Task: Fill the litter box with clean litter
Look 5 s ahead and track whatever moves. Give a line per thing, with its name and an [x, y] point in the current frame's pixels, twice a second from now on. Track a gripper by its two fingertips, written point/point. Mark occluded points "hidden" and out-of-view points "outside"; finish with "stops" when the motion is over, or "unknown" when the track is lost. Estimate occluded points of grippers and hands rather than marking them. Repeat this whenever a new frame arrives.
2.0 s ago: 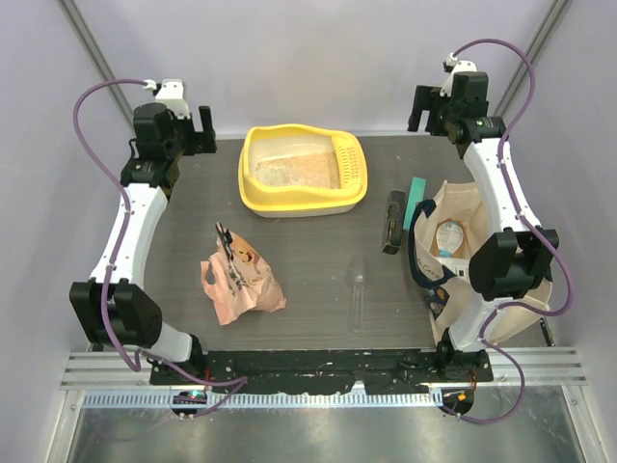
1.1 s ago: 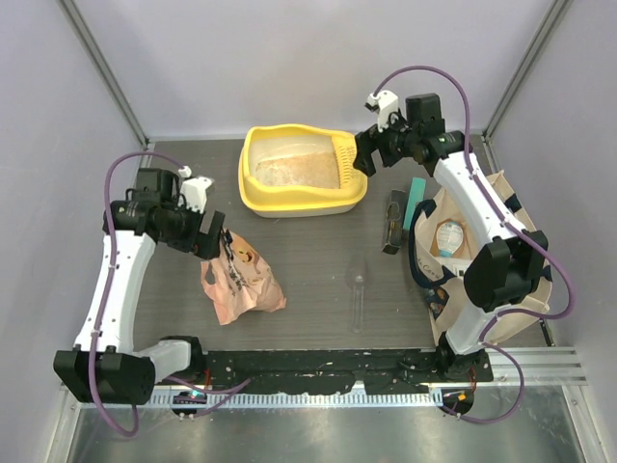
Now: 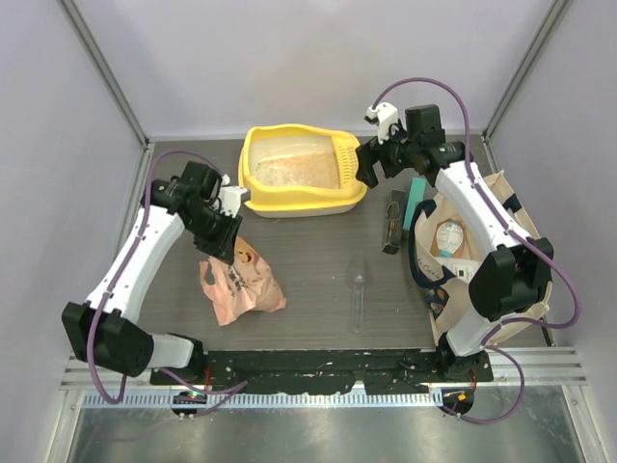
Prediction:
pink cat litter bag: [241, 278] [241, 279] [238, 276] [234, 262] [233, 250] [233, 247] [233, 243] stops
black bag clip: hidden hidden hidden [245, 231] [245, 231] [246, 230] [246, 230] [246, 230] [246, 229] [245, 228] [328, 186]
robot's left gripper: [228, 260]/[234, 262] [227, 257]/[247, 266] [232, 266]/[232, 266] [227, 235]/[227, 236] [226, 227]/[227, 230] [206, 242]/[217, 257] [206, 233]/[220, 245] [202, 234]/[218, 238] [203, 233]/[219, 237] [203, 232]/[219, 235] [202, 216]/[217, 224]
robot's right gripper: [357, 178]/[381, 158] [353, 177]/[376, 156] [353, 178]/[376, 157] [337, 178]/[355, 155] [300, 205]/[305, 175] [260, 218]/[261, 190] [248, 222]/[246, 196] [243, 248]/[243, 228] [243, 235]/[245, 220] [244, 223]/[244, 221] [325, 170]/[328, 167]

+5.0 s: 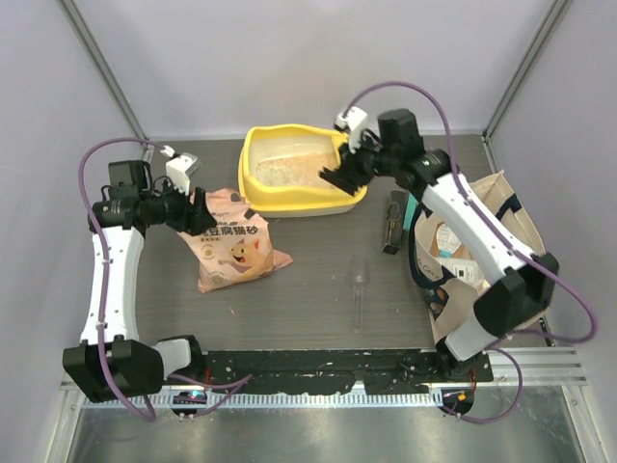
black bag clip: [337, 181] [376, 242] [378, 247] [377, 252] stops
robot's left gripper: [201, 214]/[216, 221] [206, 214]/[217, 229] [208, 233]/[216, 248] [198, 216]/[215, 226] [174, 206]/[196, 200] [208, 209]/[209, 208] [201, 204]/[201, 204] [199, 217]/[199, 217] stops
robot's right gripper: [340, 179]/[342, 176] [365, 234]/[367, 232] [371, 242]/[376, 237] [334, 191]/[351, 175] [277, 201]/[289, 188] [272, 192]/[284, 179] [266, 185]/[282, 170] [260, 211]/[275, 194] [262, 218]/[271, 208] [262, 222]/[269, 213] [262, 224]/[267, 220]

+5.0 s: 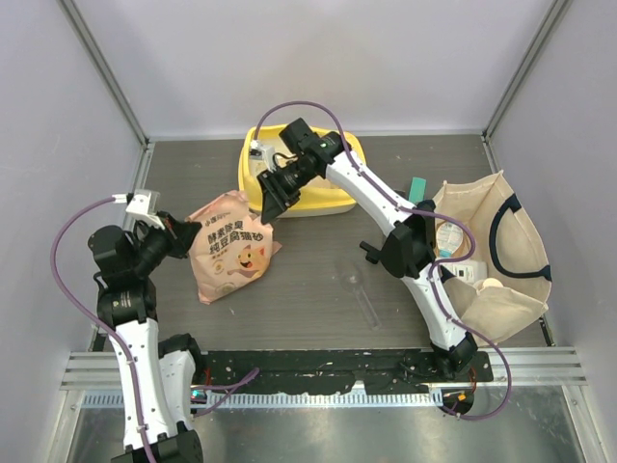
pink cat litter bag: [230, 245] [230, 246] [244, 240] [243, 238] [242, 235] [241, 233] [244, 239] [246, 245] [251, 249] stops
robot's left gripper: [199, 222]/[199, 222] [199, 223]/[200, 223] [193, 213]/[210, 220] [192, 182]/[214, 200] [190, 175]/[212, 195] [197, 170]/[217, 193] [215, 178]/[229, 200] [228, 209]/[228, 210] [228, 222]/[228, 222] stops
robot's right gripper: [262, 224]/[267, 220] [262, 221]/[262, 221] [277, 199]/[278, 199] [273, 195]/[288, 188] [261, 195]/[273, 190] [262, 201]/[267, 199] [269, 205]/[269, 205] [284, 206]/[284, 206] [286, 212]/[303, 202] [274, 230]/[297, 213] [295, 222]/[317, 198]

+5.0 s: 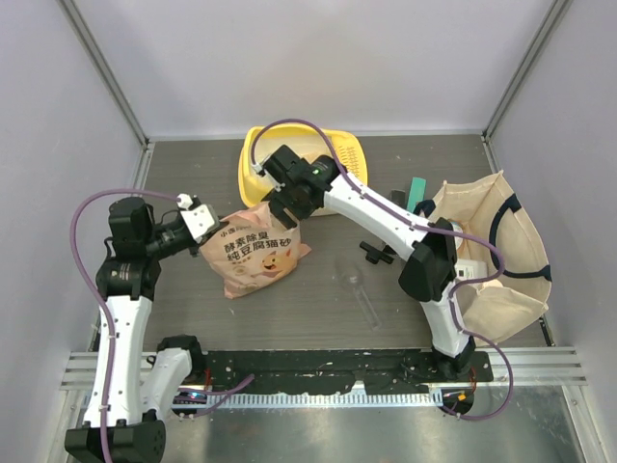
pink cat litter bag: [253, 249] [256, 236] [255, 228] [252, 222] stops
clear plastic scoop: [356, 287] [356, 287] [356, 287] [356, 287] [356, 287] [356, 287] [351, 220] [340, 188] [332, 194] [332, 192] [331, 168]
robot's left gripper: [228, 219]/[228, 220] [228, 197]/[229, 198] [224, 189]/[231, 201] [216, 183]/[234, 204] [204, 181]/[226, 201] [211, 182]/[231, 202] [235, 168]/[250, 193] [297, 165]/[298, 196] [313, 162]/[311, 184] [315, 174]/[314, 177] [307, 143]/[309, 148]
robot's right gripper: [295, 223]/[317, 200] [301, 205]/[324, 180] [315, 199]/[340, 175] [366, 297]/[381, 272] [360, 310]/[378, 289] [361, 309]/[372, 298] [361, 254]/[367, 248] [348, 204]/[350, 197] [341, 215]/[343, 209] [343, 211]/[348, 202] [398, 93]/[410, 96]

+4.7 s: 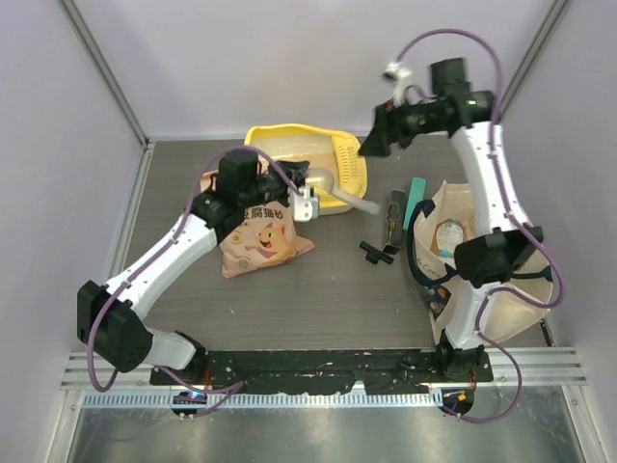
clear plastic scoop: [333, 188] [330, 153] [332, 134] [333, 128] [331, 127] [333, 126] [331, 128] [306, 142] [296, 153] [295, 157] [291, 165]
robot's left gripper: [309, 166]/[309, 171] [310, 152]/[312, 155] [321, 152]/[322, 152] [322, 149]/[323, 149] [322, 148]/[323, 149] [319, 144]/[321, 145] [278, 126]/[292, 147] [232, 160]/[244, 188] [230, 169]/[237, 185] [236, 187]/[236, 188] [234, 198]/[234, 198]
robot's right gripper: [360, 154]/[375, 144] [382, 84]/[392, 84] [349, 103]/[360, 101] [343, 103]/[349, 101] [339, 105]/[344, 103] [341, 105]/[344, 104] [350, 99]/[355, 98] [301, 123]/[307, 120] [291, 129]/[298, 127] [290, 135]/[298, 133] [287, 137]/[295, 136]

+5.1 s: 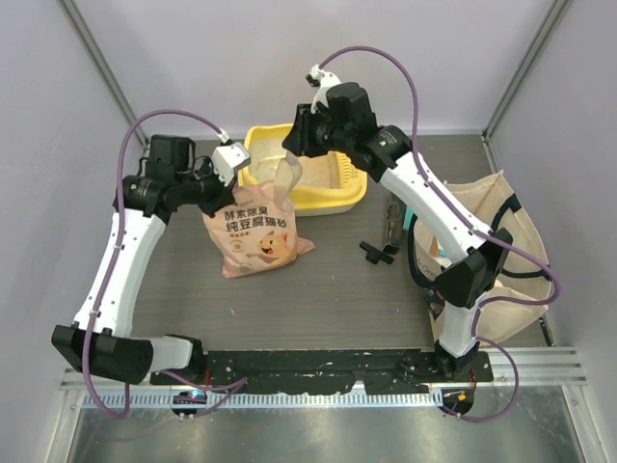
clear plastic scoop: [289, 168] [288, 182] [284, 194] hidden hidden hidden hidden hidden hidden hidden hidden
robot's left gripper: [234, 198]/[234, 199] [235, 204]/[236, 205] [239, 206]/[239, 206] [238, 206]/[238, 206] [240, 206]/[240, 206] [244, 200]/[244, 201] [242, 198]/[242, 198] [243, 197]/[244, 197] [242, 196]/[245, 197] [202, 234]/[225, 254] [211, 289]/[214, 293]
robot's right gripper: [284, 145]/[293, 143] [283, 158]/[292, 156] [274, 174]/[283, 172] [272, 193]/[281, 191] [281, 194]/[289, 194] [274, 194]/[282, 195] [267, 196]/[275, 195] [269, 196]/[277, 196] [258, 201]/[267, 200] [266, 200]/[274, 199] [266, 201]/[274, 199]

